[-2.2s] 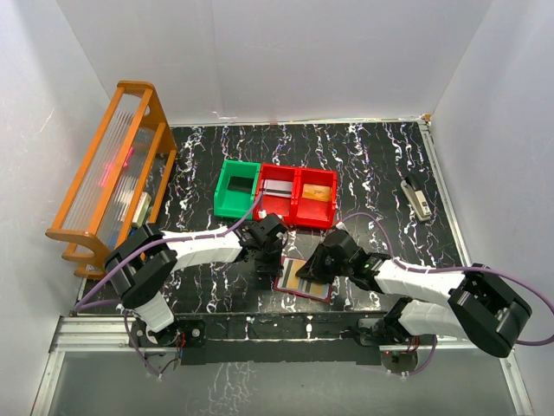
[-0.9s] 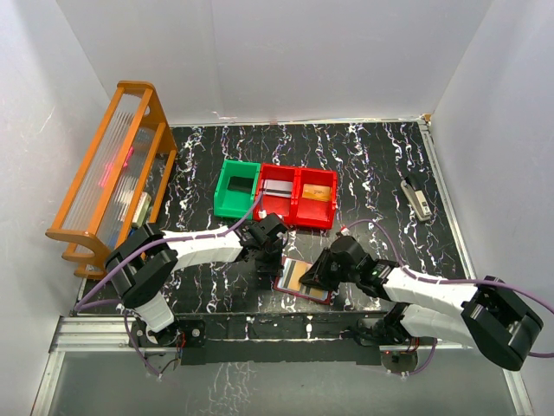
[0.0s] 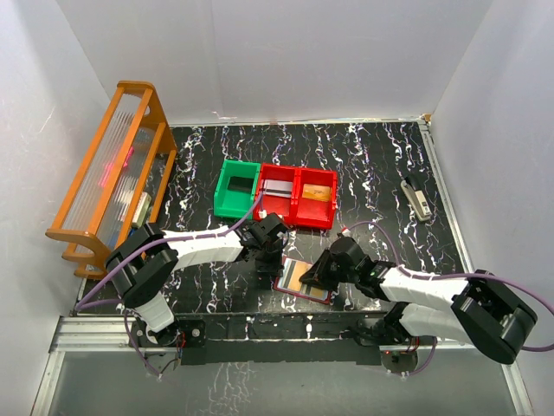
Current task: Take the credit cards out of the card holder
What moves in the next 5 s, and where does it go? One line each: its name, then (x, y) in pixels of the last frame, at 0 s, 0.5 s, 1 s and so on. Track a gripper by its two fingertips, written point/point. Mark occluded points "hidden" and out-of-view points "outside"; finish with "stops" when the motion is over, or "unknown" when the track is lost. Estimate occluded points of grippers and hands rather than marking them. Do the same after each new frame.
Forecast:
robot's left gripper: (282, 275)/(282, 275) (282, 275)/(282, 275) (282, 275)/(282, 275) (282, 274)/(282, 274) (282, 275)/(282, 275) (282, 275)/(282, 275) (282, 275)/(282, 275) (282, 275)/(282, 275) (282, 274)/(282, 274) (279, 274)/(288, 274) (294, 278)/(298, 279)

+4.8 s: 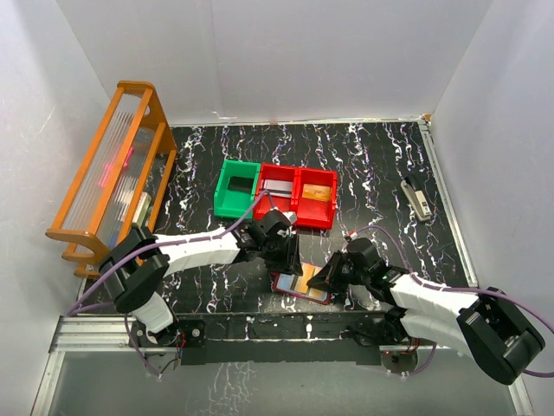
robot's left gripper: (293, 273)/(301, 273) (293, 278)/(294, 278) (292, 279)/(293, 279) (291, 278)/(292, 278) (291, 278)/(291, 278) (283, 278)/(283, 278) (282, 272)/(291, 272) (289, 279)/(291, 279) (288, 279)/(289, 279) (283, 279)/(284, 279) (282, 278)/(282, 278)
robot's right gripper: (309, 283)/(309, 283) (311, 283)/(311, 283) (305, 277)/(307, 278) (307, 276)/(308, 276) (306, 277)/(306, 277) (312, 280)/(312, 280) (307, 279)/(307, 279) (306, 278)/(306, 278) (303, 276)/(303, 276) (308, 270)/(308, 270) (310, 272)/(310, 272)

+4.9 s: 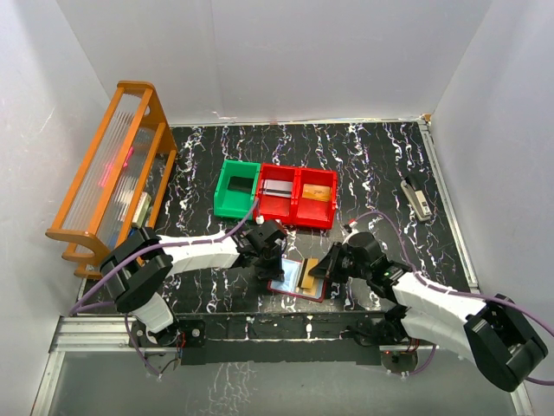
red card holder: (297, 279) (293, 277) (275, 273) stops
gold card with black stripe: (307, 273) (303, 262) (303, 248) (306, 243) (314, 213) (314, 197) hidden hidden hidden hidden hidden
robot's left gripper: (282, 278)/(282, 278) (274, 276)/(274, 276) (256, 271)/(260, 270) (250, 265)/(259, 264) (208, 241)/(235, 235) (184, 229)/(214, 227) (180, 224)/(211, 224) stops
robot's right gripper: (310, 272)/(310, 272) (304, 260)/(304, 260) (305, 247)/(305, 247) (308, 242)/(308, 242) (315, 223)/(315, 223) (322, 190)/(322, 190) (321, 181)/(321, 181) (317, 181)/(317, 181) (317, 183)/(317, 183) (314, 192)/(317, 185) (310, 197)/(315, 189)

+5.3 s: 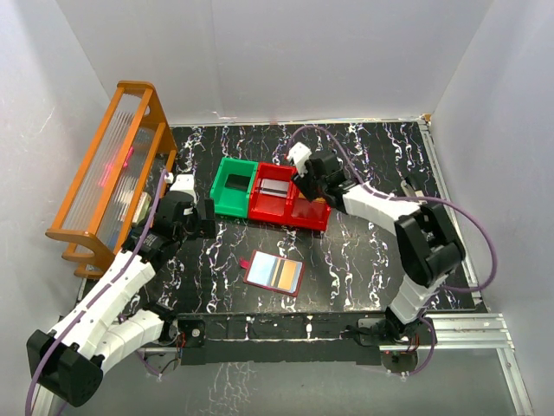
gold card with black stripe: (313, 194) (313, 194) (313, 193) (324, 190) stops
green bin: (233, 187) (233, 187) (234, 187) (246, 194) stops
red double bin: (291, 197) (291, 197) (292, 197) (307, 196) stops
robot's left gripper: (180, 223)/(211, 223) (181, 224)/(212, 224) (182, 224)/(212, 224) (186, 224)/(216, 225) (217, 234)/(242, 235) (243, 252)/(264, 249) (241, 257)/(262, 252) (247, 264)/(266, 258) (256, 268)/(272, 265) stops
robot's right gripper: (306, 187)/(314, 179) (320, 189)/(341, 188) (328, 206)/(348, 205) (347, 198)/(366, 198) (323, 228)/(333, 232) (305, 264)/(312, 269) (281, 274)/(286, 276) (289, 273)/(293, 275) (286, 275)/(290, 277) (279, 263)/(284, 265) (283, 273)/(287, 275)

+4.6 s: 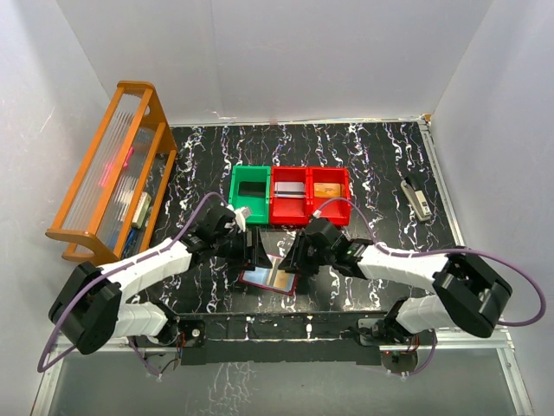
robot's left gripper: (256, 269)/(271, 266) (259, 272)/(272, 269) (265, 274)/(270, 273) (265, 274)/(270, 273) (266, 274)/(269, 273) (263, 274)/(263, 274) (262, 275)/(267, 273) (266, 275)/(266, 275) (259, 276)/(259, 276) (263, 278)/(267, 276) (267, 278)/(267, 278)
robot's right gripper: (281, 267)/(285, 269) (285, 272)/(288, 273) (289, 267)/(291, 269) (283, 268)/(286, 269) (280, 271)/(282, 272) (280, 272)/(282, 273) (280, 272)/(282, 273) (279, 272)/(281, 273) (277, 272)/(281, 273) (276, 274)/(278, 275) (272, 279)/(275, 280)

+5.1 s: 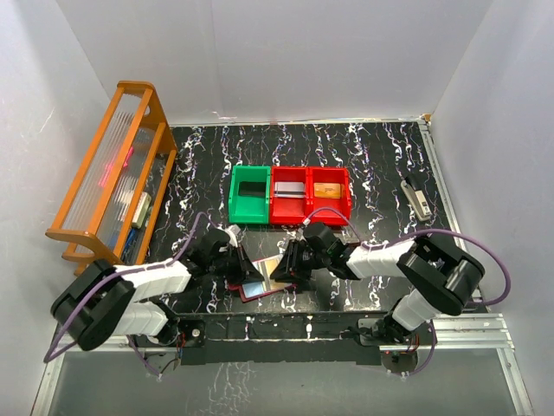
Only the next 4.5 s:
robot's left gripper: (263, 278)/(263, 278) (257, 280)/(257, 280) (253, 285)/(253, 285) (250, 287)/(251, 286) (254, 284)/(254, 284) (250, 285)/(250, 285) (239, 282)/(248, 278) (241, 287)/(244, 285) (251, 279)/(251, 279) (257, 266)/(258, 266)
robot's right gripper: (273, 277)/(276, 278) (278, 274)/(283, 276) (266, 275)/(270, 276) (265, 275)/(268, 276) (259, 283)/(261, 284) (264, 277)/(267, 278) (265, 275)/(268, 276) (265, 276)/(268, 277) (283, 265)/(287, 266) (288, 257)/(292, 259)

